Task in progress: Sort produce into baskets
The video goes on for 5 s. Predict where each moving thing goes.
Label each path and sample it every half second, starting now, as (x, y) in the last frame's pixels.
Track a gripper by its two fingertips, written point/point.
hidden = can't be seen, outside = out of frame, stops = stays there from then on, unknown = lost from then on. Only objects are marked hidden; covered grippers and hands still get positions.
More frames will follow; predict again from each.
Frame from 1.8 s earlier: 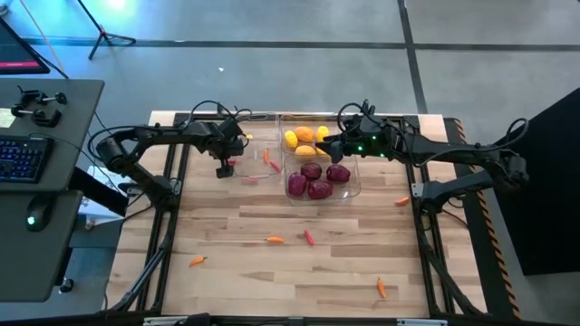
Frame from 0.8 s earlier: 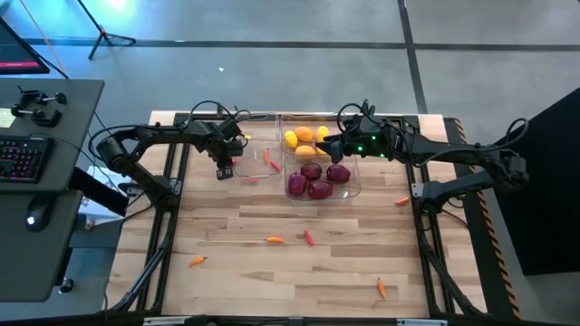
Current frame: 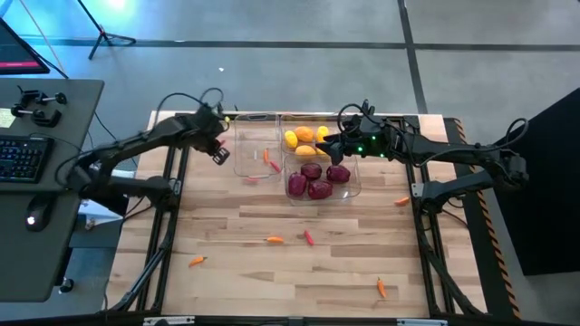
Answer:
red chili pepper: (220, 143) (245, 143) (256, 157) stops
orange chili pepper: (198, 261) (198, 261) (198, 261) (198, 261) hidden hidden hidden (239, 205) (247, 189) (255, 174) (258, 168)
robot's left gripper: (218, 149)/(218, 149) (242, 147)/(243, 147) (250, 148)/(254, 154) (207, 235)/(211, 246) (189, 251)/(197, 262) (190, 254)/(197, 264) (198, 258)/(199, 259) (254, 169)/(254, 170) (260, 150)/(266, 158) (249, 137)/(255, 146) (247, 134)/(251, 146)
robot's right gripper: (316, 144)/(323, 139) (317, 142)/(324, 136) (317, 143)/(324, 137) (317, 144)/(324, 138) (318, 145)/(325, 138) (318, 146)/(326, 139) (320, 145)/(328, 138) (319, 143)/(327, 137) (323, 136)/(328, 130) (305, 202)/(311, 193) (306, 235)/(317, 227)

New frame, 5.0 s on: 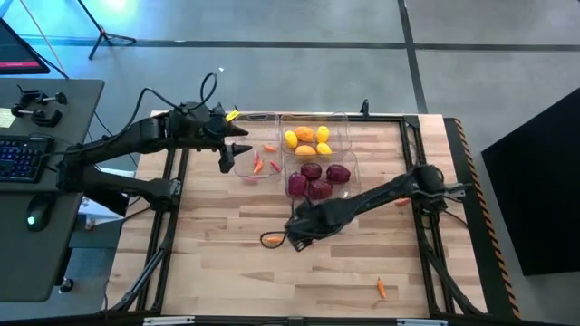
orange chili pepper: (275, 239) (275, 239) (275, 239) (275, 239) (275, 239) (275, 239) (275, 239) (275, 239) (276, 241) (277, 236) (263, 179)
robot's left gripper: (247, 134)/(251, 146) (246, 136)/(249, 148) (245, 137)/(250, 148) (252, 143)/(254, 152) (229, 126)/(228, 134) (234, 139)/(233, 148) (259, 205)/(254, 218) (272, 232)/(269, 244) (276, 235)/(274, 247) (274, 235)/(274, 241) (257, 159)/(257, 159)
robot's right gripper: (306, 235)/(317, 227) (307, 241)/(318, 234) (321, 227)/(322, 226) (270, 172)/(270, 172) (262, 149)/(267, 145) (284, 170)/(291, 159) (333, 192)/(344, 185) (343, 192)/(354, 186) (345, 192)/(356, 185) stops

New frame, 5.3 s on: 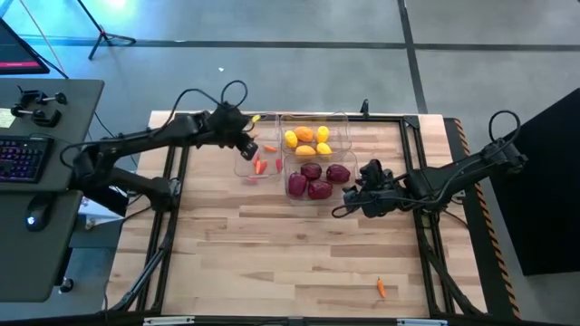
orange chili pepper: (253, 138) (264, 150) (271, 158) (271, 158) (271, 158) (271, 158) (271, 158) (273, 160) stops
orange chili pepper: (381, 288) (381, 288) (381, 288) hidden hidden hidden (268, 148) (263, 158) (263, 161) (266, 166) (266, 166)
robot's left gripper: (250, 139)/(251, 140) (254, 143)/(258, 149) (252, 136)/(256, 141) (253, 132)/(257, 138) (247, 116)/(247, 122) (236, 109)/(236, 115) stops
robot's right gripper: (343, 187)/(355, 181) (344, 211)/(354, 204) (371, 288)/(386, 284) (376, 287)/(387, 284) (364, 279)/(365, 279) (286, 189)/(286, 188) (269, 142)/(273, 139) (309, 147)/(318, 140) (391, 198)/(403, 191) (400, 206)/(409, 197) (398, 204)/(404, 193)

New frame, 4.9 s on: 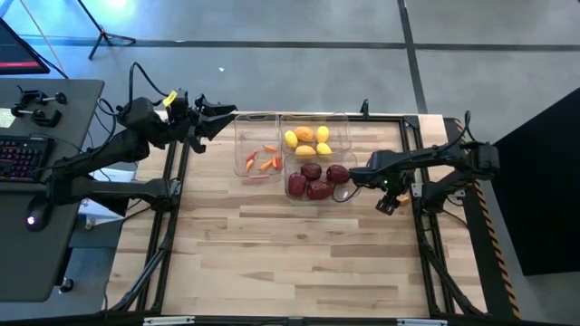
robot's left gripper: (235, 108)/(235, 115) (235, 107)/(235, 114) (235, 107)/(235, 113) (235, 107)/(235, 113) (234, 105)/(234, 112) (234, 104)/(234, 111) (234, 104)/(234, 110) (234, 102)/(234, 108) (232, 98)/(232, 104) (240, 100)/(240, 105) (249, 107)/(248, 111)
robot's right gripper: (398, 204)/(404, 193) (395, 203)/(400, 192) (393, 202)/(399, 191) (379, 179)/(384, 174) (391, 215)/(391, 215) (401, 204)/(401, 204) (394, 204)/(394, 204) (401, 202)/(401, 202) (400, 207)/(400, 207) (394, 203)/(394, 203) (396, 192)/(396, 192)

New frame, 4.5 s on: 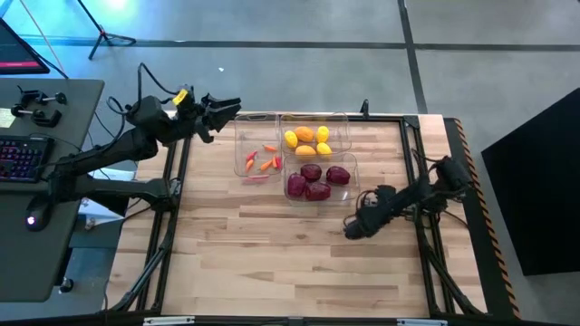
robot's left gripper: (240, 100)/(240, 105) (249, 107)/(248, 111) (248, 106)/(246, 110) (248, 106)/(246, 111) (248, 106)/(247, 111) (248, 107)/(247, 112) (249, 112)/(247, 117) (257, 158)/(256, 161) (259, 195)/(259, 195) (255, 205)/(255, 205) (248, 187)/(248, 187)
robot's right gripper: (394, 203)/(394, 203) (396, 192)/(396, 192) (397, 197)/(397, 197) (385, 211)/(385, 211) (357, 233)/(357, 233) (345, 216)/(345, 216) (348, 244)/(349, 241) (345, 242)/(343, 230) (347, 246)/(345, 234) (348, 250)/(346, 239) (329, 232)/(329, 231)

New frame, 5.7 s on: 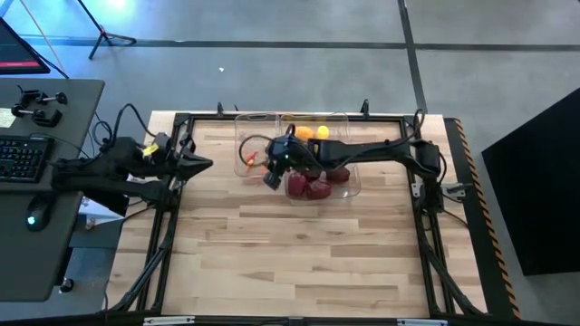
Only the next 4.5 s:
orange chili pepper: (253, 163) (265, 169) (269, 172) stops
robot's left gripper: (214, 163)/(214, 163) (207, 163)/(207, 163) (220, 168)/(220, 168) (225, 167)/(225, 167) (228, 169)/(228, 169) (228, 169)/(228, 169) (229, 170)/(229, 170) (224, 170)/(224, 170) (225, 172)/(225, 172) (225, 178)/(225, 178)
robot's right gripper: (264, 163)/(267, 159) (276, 154)/(283, 145) (330, 168)/(330, 167) (363, 189)/(363, 189) (361, 180)/(361, 180) (361, 187)/(361, 187) (360, 190)/(360, 190) (367, 183)/(367, 183) (367, 189)/(367, 189) (365, 191)/(365, 191)

